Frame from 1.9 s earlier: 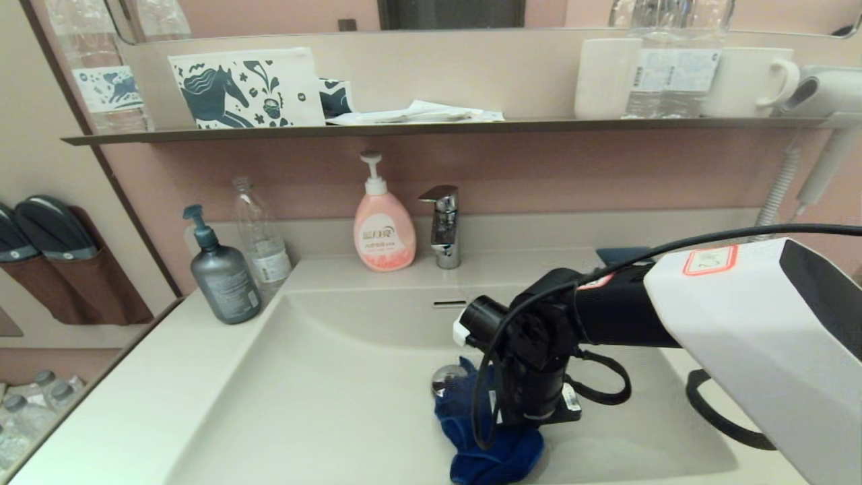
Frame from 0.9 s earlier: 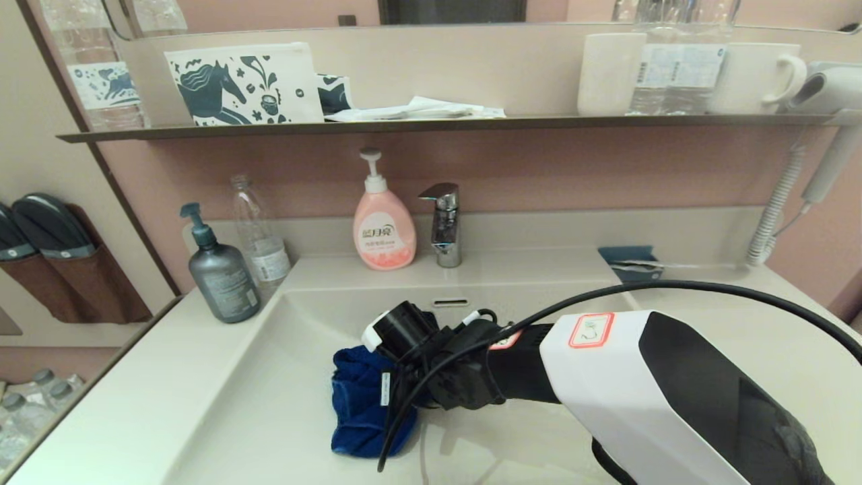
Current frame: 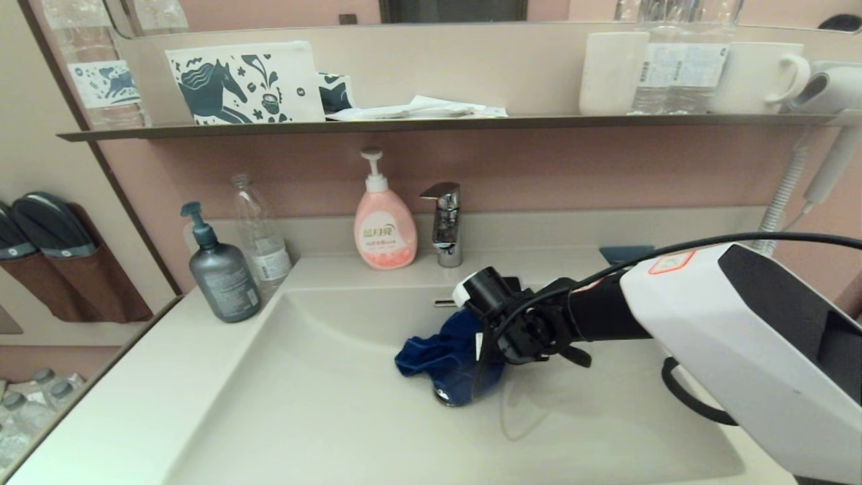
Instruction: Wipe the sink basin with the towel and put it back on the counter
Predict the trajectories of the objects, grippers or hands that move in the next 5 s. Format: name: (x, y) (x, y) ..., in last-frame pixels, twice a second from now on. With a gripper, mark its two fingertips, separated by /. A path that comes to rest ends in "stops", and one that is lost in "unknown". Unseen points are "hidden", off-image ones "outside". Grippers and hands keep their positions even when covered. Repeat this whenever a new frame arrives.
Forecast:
blue towel: (454, 357) (540, 369) (583, 392) (533, 409) (480, 423) (421, 417) (408, 398) (439, 378) (479, 362) (583, 373) (691, 384)
robot's right gripper: (510, 342)/(512, 342) (588, 346)/(590, 346) (633, 362)/(635, 362) (594, 416)/(596, 416) (518, 441)/(520, 441) (445, 449)/(447, 449) (410, 393)/(411, 393) (444, 347)/(445, 347) (524, 357)/(525, 357) (624, 356)/(626, 356) (715, 340)/(718, 340)

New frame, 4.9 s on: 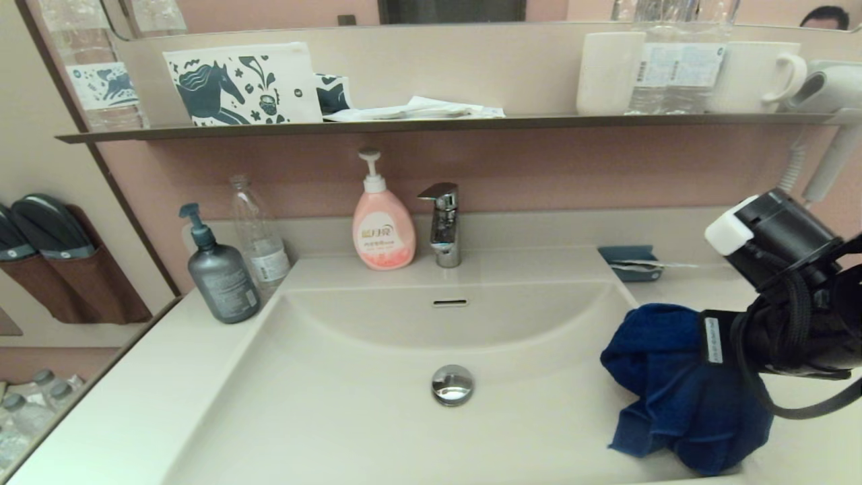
blue towel: (687, 388) (718, 357) (774, 376) (799, 406) (788, 407) (771, 391) (743, 362) (714, 332) (731, 366) (747, 399) (757, 424)
robot's right gripper: (715, 349)/(718, 349) (717, 302)/(720, 303) (838, 340)/(841, 341) outside (828, 390)/(830, 391) (769, 377)/(771, 378) (714, 315)/(716, 316) (691, 289)/(693, 289) (704, 353)/(706, 354) (712, 413)/(714, 413) (697, 452)/(699, 452)

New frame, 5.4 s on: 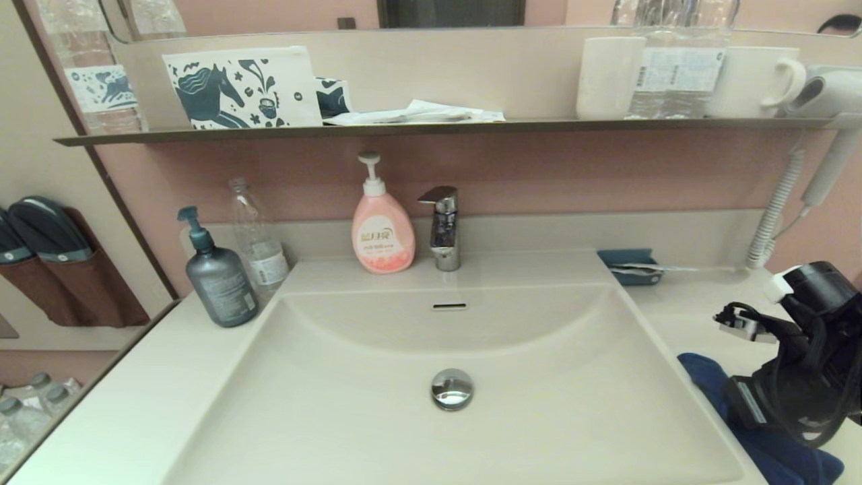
blue towel: (765, 432) (768, 447) (754, 429) (751, 413) (742, 395) (715, 362) (705, 350) (750, 375) (826, 409) (837, 393) (766, 365)
robot's right gripper: (702, 467)/(704, 467) outside (694, 442)/(695, 443) (712, 414)/(714, 414) (710, 367)/(711, 368) (679, 331)/(681, 332) (662, 315)/(664, 315) (735, 393)/(737, 393) (840, 424)/(843, 424) (823, 380)/(825, 381) (726, 334)/(728, 335)

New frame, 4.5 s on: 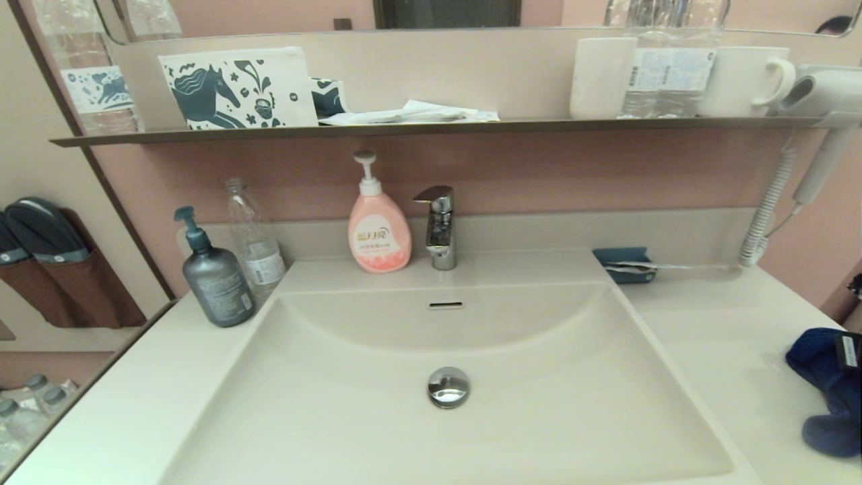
blue towel: (842, 395) (770, 367) (738, 368) (765, 412) (790, 431) (812, 412) (813, 395) (764, 357) (749, 335) (754, 334) (747, 336)
robot's right gripper: (829, 384)/(831, 384) (732, 335)/(734, 336) (679, 362)/(680, 363) (729, 433)/(731, 434) (811, 450)/(813, 450) (829, 396)/(832, 397) (788, 364)/(790, 364) (714, 320)/(715, 321) (718, 305)/(719, 306) (752, 306)/(754, 306) (707, 311)/(709, 311)

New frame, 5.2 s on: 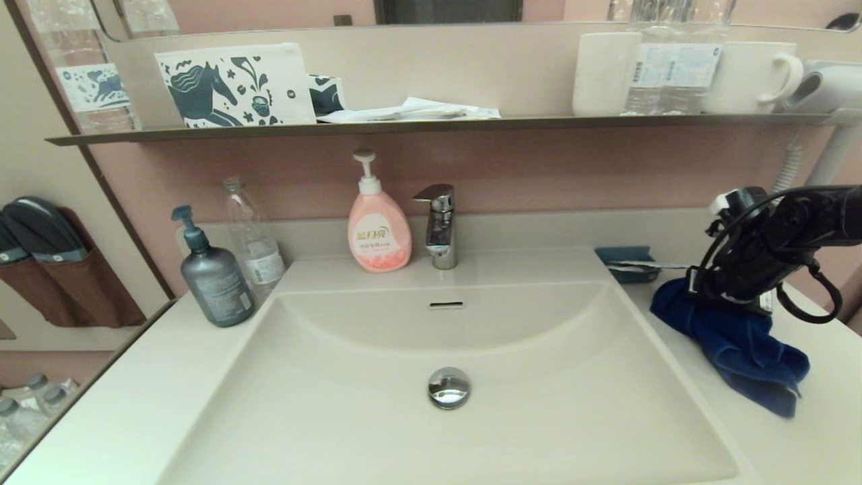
blue towel: (730, 341) (712, 330) (714, 323) (730, 327) (744, 337) (742, 343) (724, 341) (698, 326) (673, 311) (687, 329) (725, 378)
robot's right gripper: (690, 310)/(692, 311) (674, 288)/(675, 288) (687, 288)/(688, 289) (719, 294)/(721, 294) (747, 318)/(749, 318) (735, 338)/(737, 338) (662, 356)/(663, 356) (630, 328)/(631, 328) (635, 306)/(636, 307) (633, 337)/(635, 338) (652, 406)/(654, 407)

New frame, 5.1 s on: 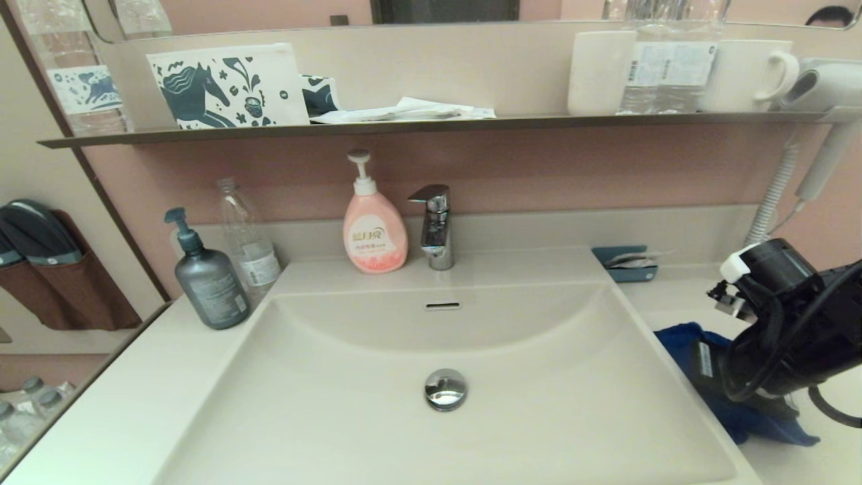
blue towel: (730, 385) (762, 401) (772, 369) (774, 329) (755, 332) (742, 337) stops
robot's right gripper: (656, 418)/(658, 419) (725, 393)/(727, 394) (778, 286)/(780, 287) (780, 251)/(782, 252) (736, 267)/(747, 272) (741, 298)/(799, 316) (823, 297)/(841, 301) outside outside outside outside

